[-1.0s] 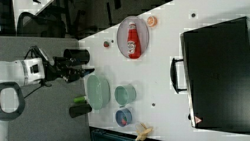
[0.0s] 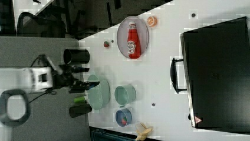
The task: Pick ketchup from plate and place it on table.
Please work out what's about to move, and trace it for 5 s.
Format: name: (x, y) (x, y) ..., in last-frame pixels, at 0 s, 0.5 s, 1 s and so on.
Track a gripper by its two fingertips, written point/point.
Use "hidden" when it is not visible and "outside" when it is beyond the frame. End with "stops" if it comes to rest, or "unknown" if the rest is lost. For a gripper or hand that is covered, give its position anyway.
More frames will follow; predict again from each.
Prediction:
red ketchup bottle: (134, 41) (134, 41) (134, 41) (134, 41) (134, 42) (134, 41) (132, 40) (127, 39) (122, 41) (121, 53) (119, 65)
black robot gripper: (100, 83)/(89, 70) (112, 73)/(104, 66) (124, 61)/(117, 59) (131, 47)/(124, 46) (139, 45)/(132, 44) (141, 43)/(136, 42) (140, 41)/(135, 41) (134, 42)/(130, 41) (130, 44)/(126, 44) (129, 57)/(124, 55) (128, 69)/(123, 67)

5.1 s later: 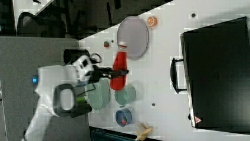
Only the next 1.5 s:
red ketchup bottle: (119, 68) (130, 73) (141, 78) (152, 82)
black robot gripper: (128, 72)/(123, 70) (133, 74)/(125, 71) (138, 76)/(128, 73) (142, 78)/(130, 74)

